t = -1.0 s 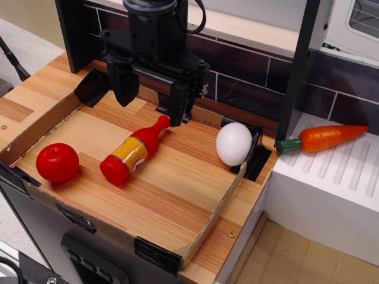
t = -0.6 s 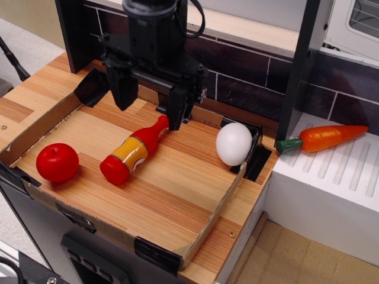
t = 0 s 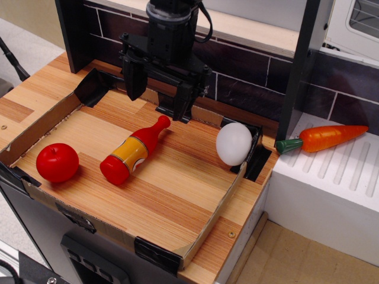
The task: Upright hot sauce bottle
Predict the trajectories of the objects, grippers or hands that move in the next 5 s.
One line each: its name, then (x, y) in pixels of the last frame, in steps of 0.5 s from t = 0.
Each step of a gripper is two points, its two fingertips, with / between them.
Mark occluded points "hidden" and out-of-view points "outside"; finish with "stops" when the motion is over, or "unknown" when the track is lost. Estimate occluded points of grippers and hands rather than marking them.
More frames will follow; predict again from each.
red hot sauce bottle with yellow label: (134, 151) (134, 151) (134, 151) (134, 151) (134, 151) (135, 148) (137, 133) (138, 118) (138, 112) (130, 117) (129, 119)
black gripper: (134, 99)/(178, 120) (139, 99)/(178, 119) (141, 108)/(176, 131) (144, 115)/(178, 137) (147, 125)/(179, 147) (157, 126)/(173, 138) (158, 105)/(174, 115) (153, 81)/(171, 92) (149, 69)/(166, 79) (137, 75)/(153, 85) (134, 77)/(148, 87)

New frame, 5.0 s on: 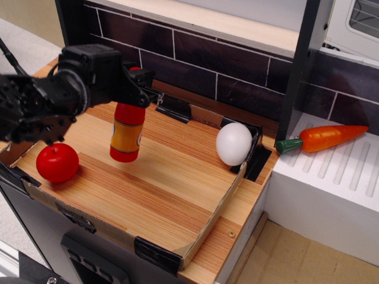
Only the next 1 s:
red hot sauce bottle with yellow label: (129, 119) (134, 123) (138, 132)
black gripper: (134, 77)/(148, 87) (133, 83)/(148, 92) (136, 93)/(151, 104)

